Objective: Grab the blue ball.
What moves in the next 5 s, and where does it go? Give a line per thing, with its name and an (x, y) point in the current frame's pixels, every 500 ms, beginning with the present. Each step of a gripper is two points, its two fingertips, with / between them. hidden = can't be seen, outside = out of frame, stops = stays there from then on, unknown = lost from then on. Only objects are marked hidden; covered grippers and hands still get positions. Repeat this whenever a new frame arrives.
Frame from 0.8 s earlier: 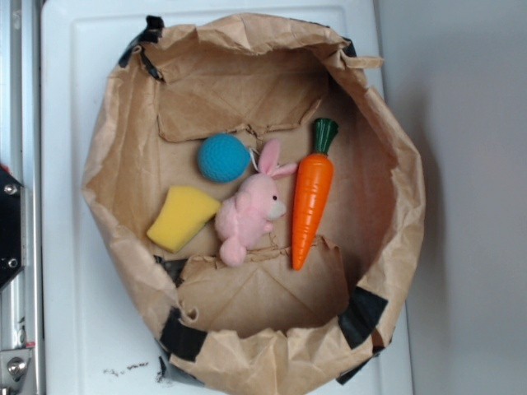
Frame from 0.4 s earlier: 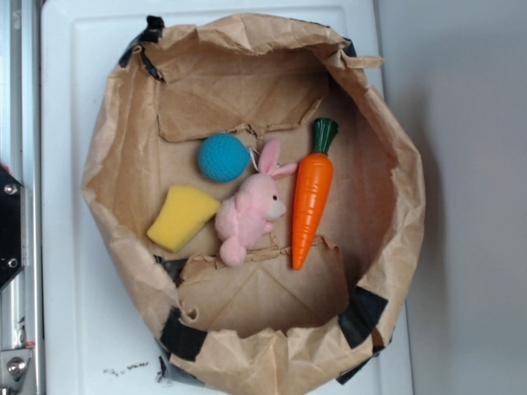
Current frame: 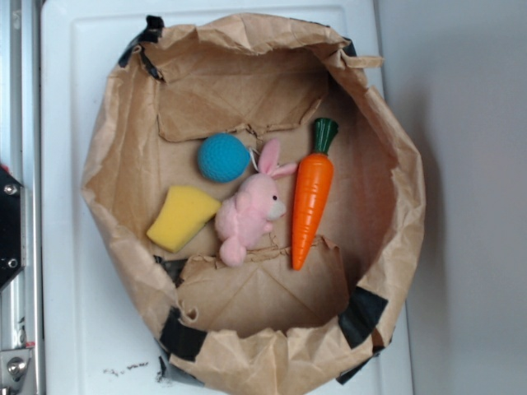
black robot gripper: outside outside outside outside (236, 147)/(327, 245) (211, 120)/(299, 213) (184, 116)/(265, 199) (184, 118)/(261, 192) (191, 119)/(264, 185) (198, 124)/(267, 184) (201, 131)/(259, 179)

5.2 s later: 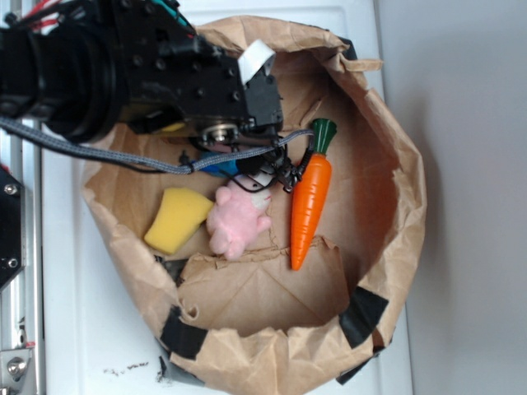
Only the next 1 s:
pink plush bunny: (241, 208) (235, 209) (230, 210)
black robot gripper: (200, 134)/(249, 171) (196, 127)/(248, 165) (191, 119)/(247, 160)

